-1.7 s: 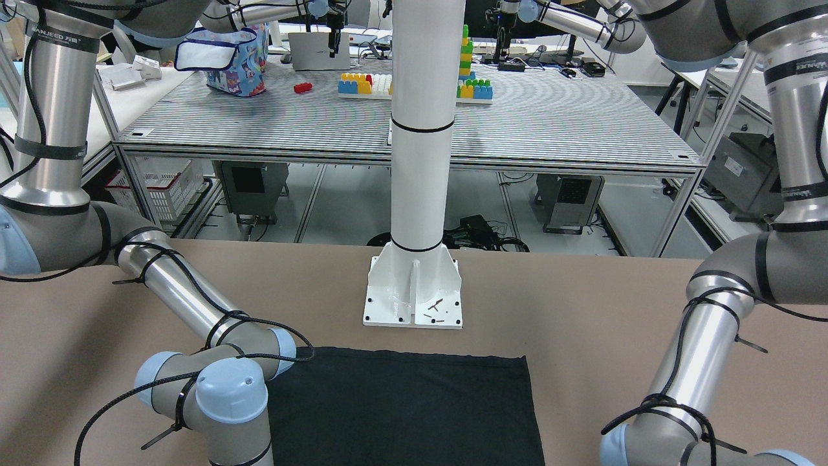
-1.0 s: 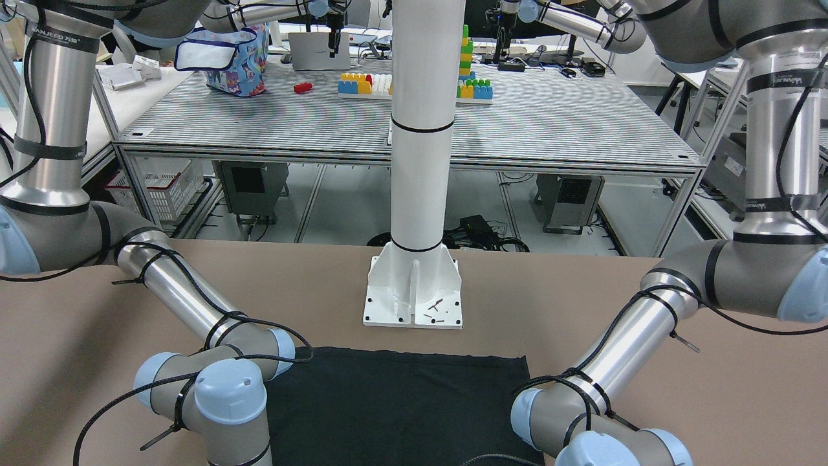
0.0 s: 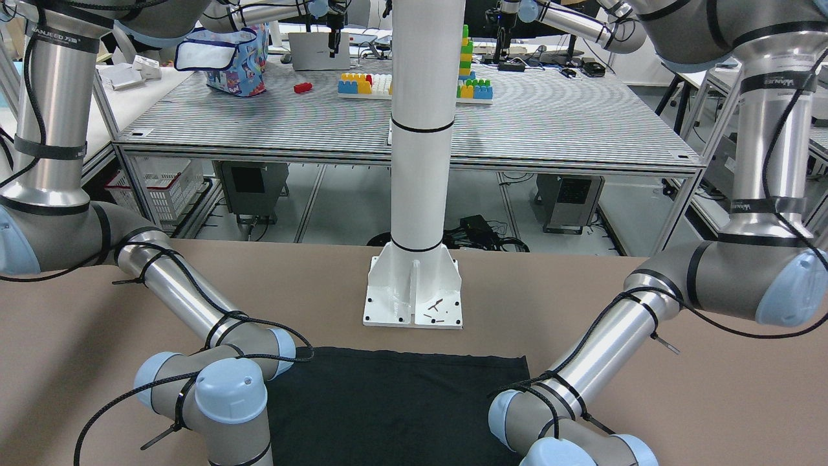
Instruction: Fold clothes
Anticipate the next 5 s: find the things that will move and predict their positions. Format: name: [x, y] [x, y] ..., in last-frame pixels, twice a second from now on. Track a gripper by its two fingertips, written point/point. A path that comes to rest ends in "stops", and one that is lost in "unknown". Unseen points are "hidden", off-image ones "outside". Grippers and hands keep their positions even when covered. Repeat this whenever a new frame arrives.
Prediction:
left gripper: outside outside outside outside outside outside [251, 401]/[291, 396] [258, 378]/[288, 376] [264, 356]/[286, 355] [269, 347]/[282, 347] [274, 348]/[278, 348]

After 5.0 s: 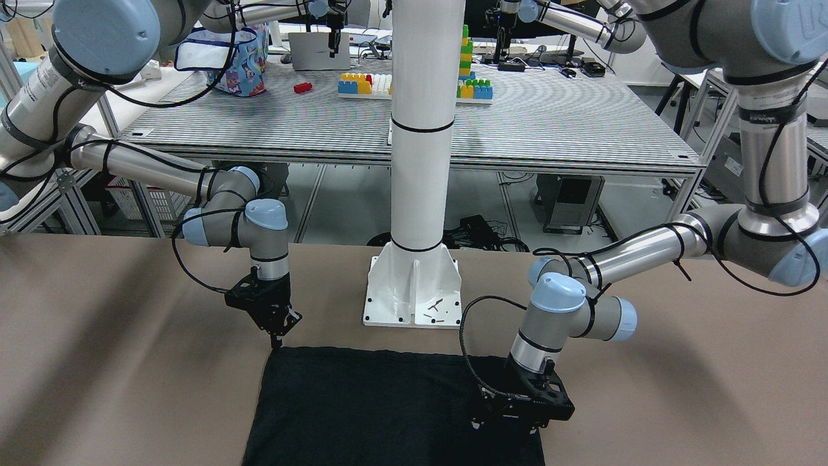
left gripper: [274, 348]/[278, 348] [275, 348]/[279, 348] [276, 347]/[280, 347] [277, 347]/[281, 347] [277, 347]/[281, 347] [277, 347]/[281, 347] [277, 347]/[281, 347] [280, 335]/[284, 335] [283, 325]/[287, 325] outside outside
right gripper: [476, 427]/[532, 432] [488, 404]/[531, 409] [499, 380]/[531, 385] [510, 360]/[531, 364] [517, 359]/[534, 364] [520, 356]/[531, 359] [523, 353]/[527, 355] [528, 341]/[532, 343] [533, 330]/[537, 331] outside outside

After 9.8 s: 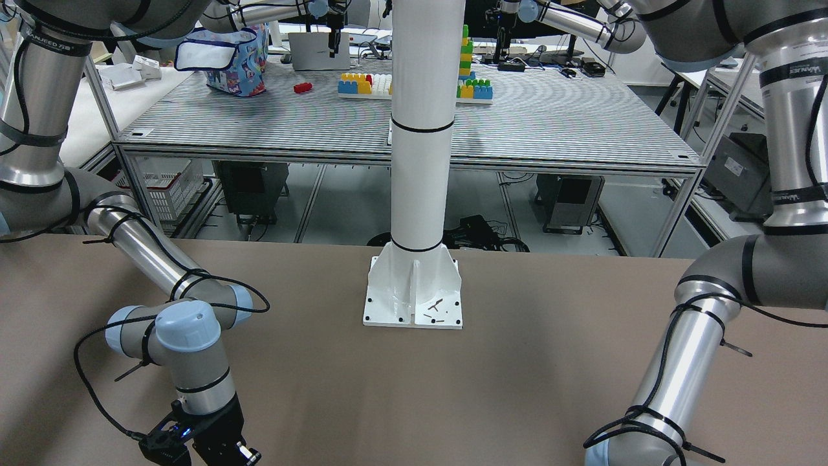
black cloth: hidden [279, 457] [304, 450] [314, 447] [314, 447] [317, 445] [321, 441] [326, 437] [339, 414] [344, 410] [348, 410]
left gripper: outside [263, 417]/[267, 416] [302, 328]/[307, 328] [305, 326]/[314, 328] [283, 382]/[299, 387] [274, 407]/[292, 413] [283, 395]/[295, 398] [292, 382]/[297, 382] [329, 317]/[333, 317] [326, 321]/[344, 324] [314, 340]/[349, 348]

